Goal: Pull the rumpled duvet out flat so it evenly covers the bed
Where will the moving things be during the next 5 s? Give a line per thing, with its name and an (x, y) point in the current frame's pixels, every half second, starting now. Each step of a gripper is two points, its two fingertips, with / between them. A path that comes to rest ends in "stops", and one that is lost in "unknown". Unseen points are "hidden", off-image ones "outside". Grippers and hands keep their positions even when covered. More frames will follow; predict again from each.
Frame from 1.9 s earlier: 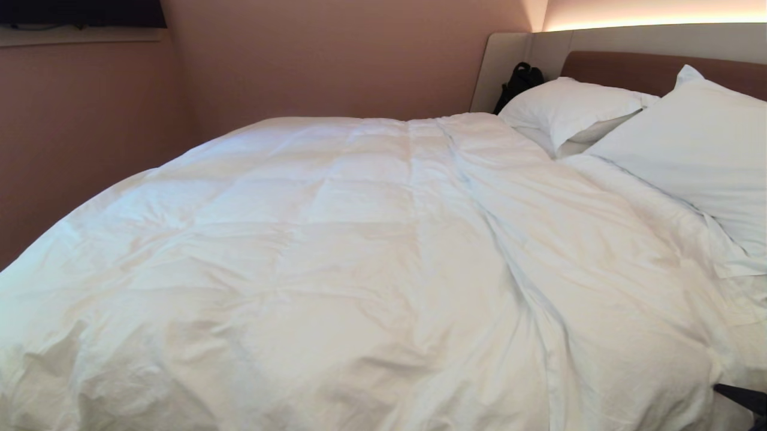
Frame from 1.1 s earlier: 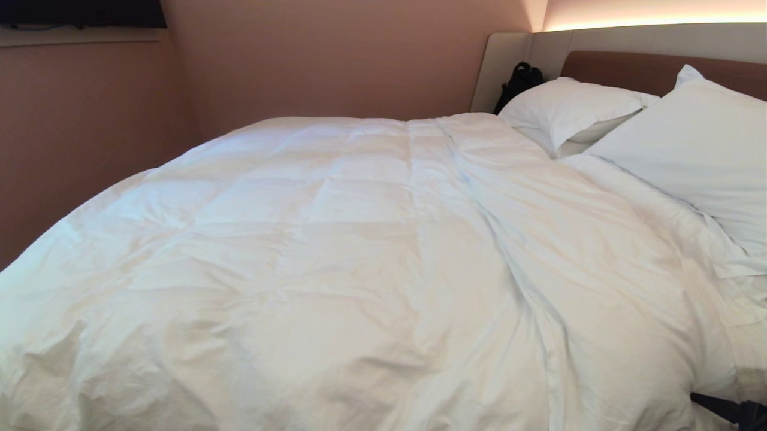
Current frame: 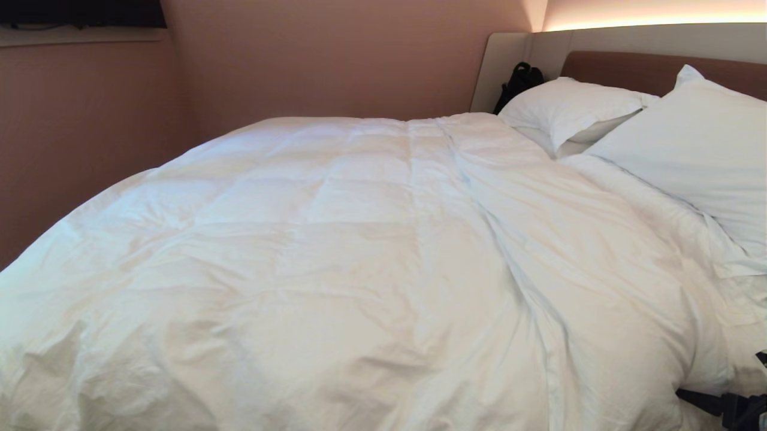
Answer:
white duvet: (369, 289) (369, 289) (370, 289) (372, 289) (375, 290) (379, 291) stops
robot's right gripper: (668, 393)/(710, 408) (674, 403)/(697, 410) (686, 409)/(686, 409) (700, 427)/(701, 427) (725, 408)/(725, 408) (751, 394)/(752, 394) outside outside outside outside outside

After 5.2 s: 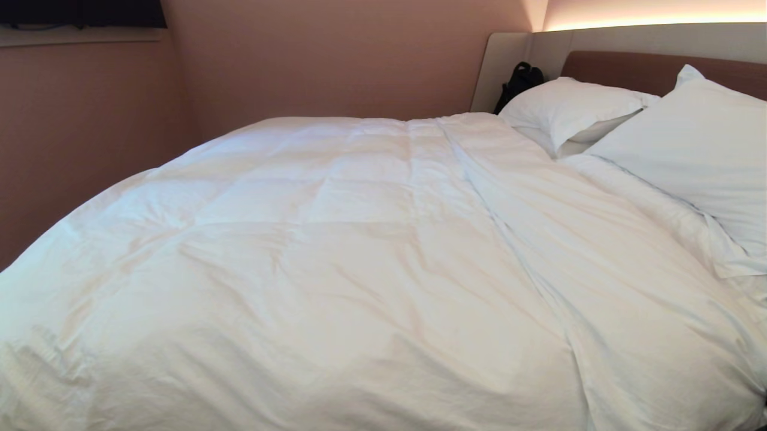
robot's right gripper: outside (752, 403)/outside (734, 418)/outside outside outside outside outside outside outside outside outside

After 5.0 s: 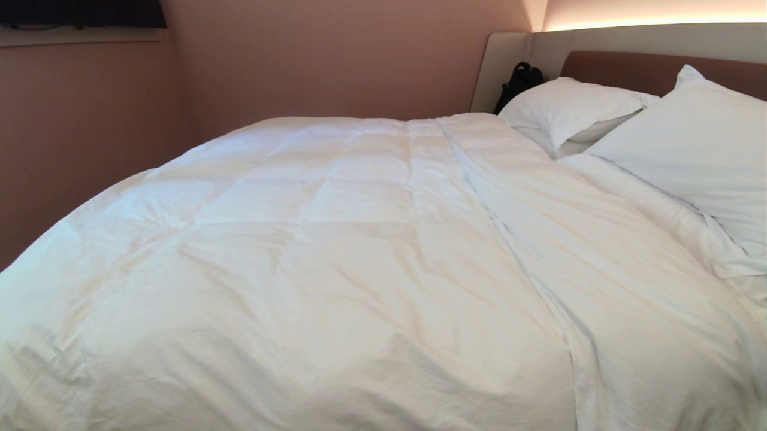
robot's right gripper: outside outside outside outside outside outside outside outside (753, 338)/(754, 338) (706, 341)/(706, 341) (680, 340)/(680, 340)

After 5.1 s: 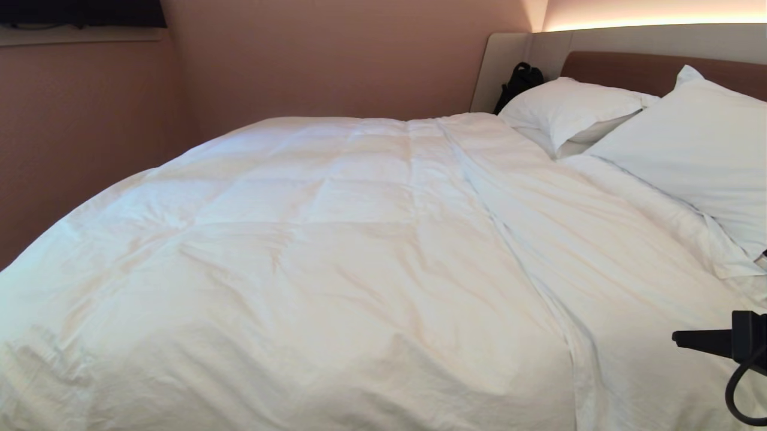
robot's right gripper: (673, 339)/(674, 339) (656, 332)/(656, 332) (643, 327)/(644, 327) (670, 320)/(670, 320) (706, 311)/(706, 311) (748, 314)/(748, 314) outside outside outside outside outside

